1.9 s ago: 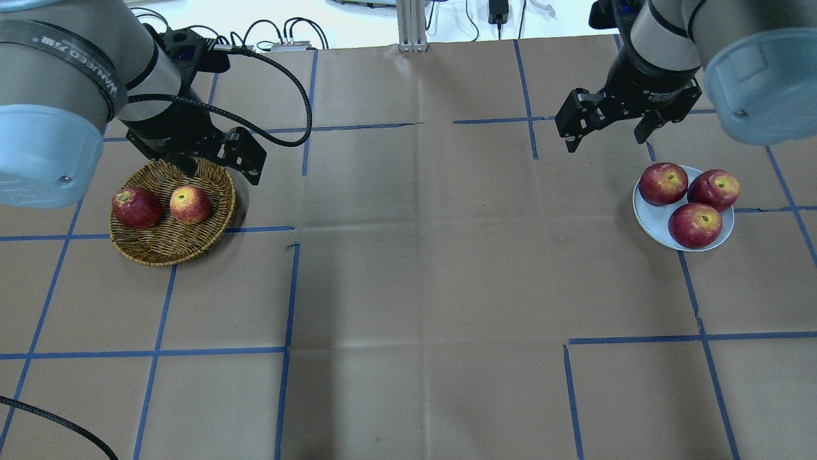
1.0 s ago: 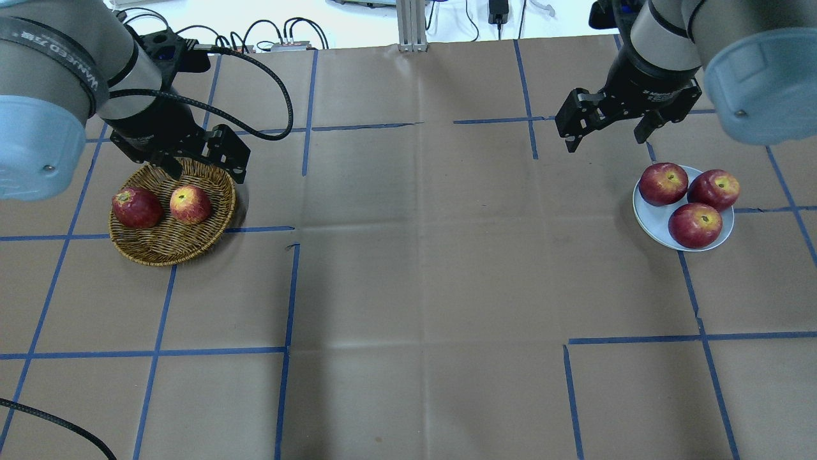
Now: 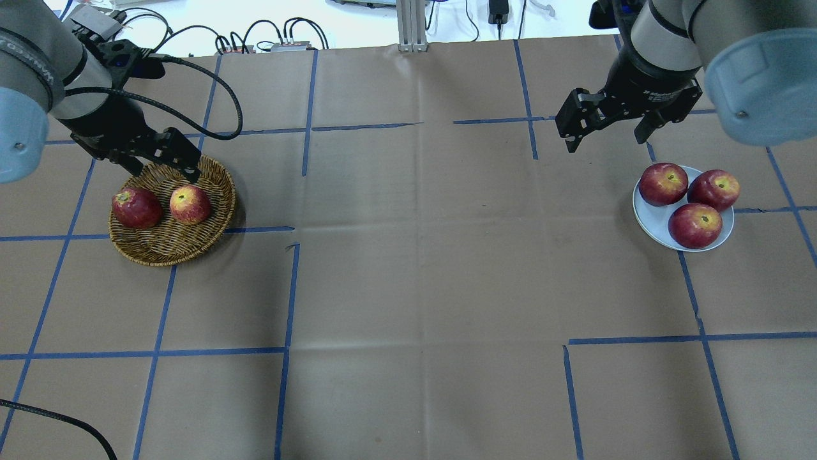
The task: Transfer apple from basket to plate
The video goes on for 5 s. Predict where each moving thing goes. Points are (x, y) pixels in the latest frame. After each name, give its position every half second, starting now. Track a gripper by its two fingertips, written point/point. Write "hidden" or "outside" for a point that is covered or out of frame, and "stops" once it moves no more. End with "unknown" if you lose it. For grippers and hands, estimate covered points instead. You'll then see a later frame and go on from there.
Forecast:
red-yellow apple: (190, 204) (190, 204) (190, 204) (191, 204) (196, 190) (202, 176) (259, 173) (286, 176) (312, 183) (344, 192) (377, 203)
robot's left gripper: (145, 172)/(197, 177) (139, 172)/(181, 178) (157, 188)/(196, 192) (171, 205)/(207, 208) (181, 209)/(207, 211) (200, 183)/(224, 183) (262, 177)/(289, 177) (278, 180)/(305, 179) (310, 188)/(337, 186) (368, 208)/(394, 207) (393, 216)/(419, 215)

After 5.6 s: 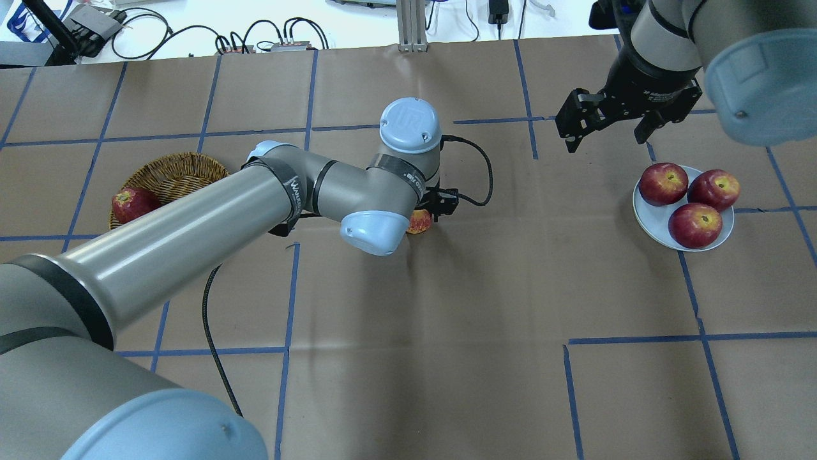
red-yellow apple: (415, 215) (415, 215) (415, 215) (415, 215) (415, 215) (415, 215) (415, 215) (415, 214) (421, 209) (479, 166) (588, 148)
robot's left gripper: (403, 213)/(430, 213) (394, 209)/(438, 209) (352, 174)/(402, 175) (252, 161)/(312, 167) (184, 165)/(247, 171) (183, 166)/(246, 172) stops
robot's right gripper: (572, 146)/(635, 138) (572, 146)/(636, 138) (572, 146)/(635, 138) (569, 140)/(633, 133) (488, 144)/(547, 139) (416, 166)/(467, 164) (396, 195)/(441, 193) (400, 211)/(442, 208) (410, 202)/(434, 201) (462, 161)/(488, 161) (573, 142)/(602, 137)

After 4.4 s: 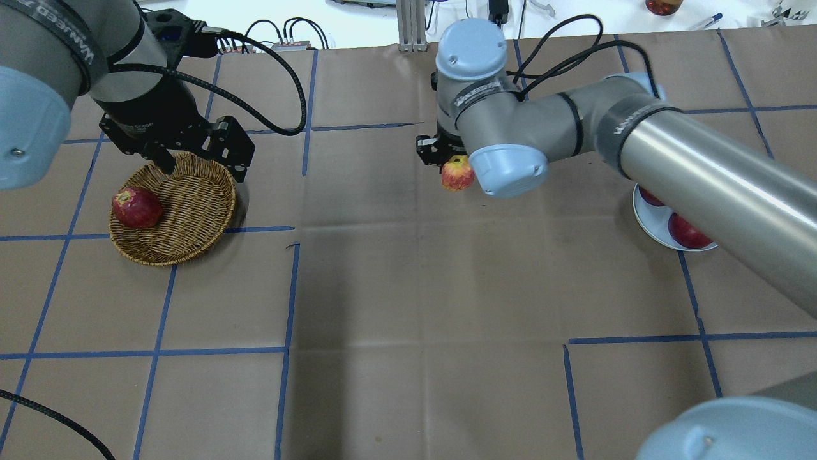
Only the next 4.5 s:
red-yellow apple: (458, 171) (568, 146) (672, 152) (708, 169) (711, 182) stops
robot's right gripper: (445, 169)/(471, 168) (551, 144)/(580, 140) (656, 150)/(684, 143) (689, 168)/(714, 160) (691, 183)/(715, 176) (693, 183)/(717, 175) (690, 173)/(735, 159) (673, 145)/(724, 132) (609, 158)/(668, 152) (574, 168)/(638, 166)

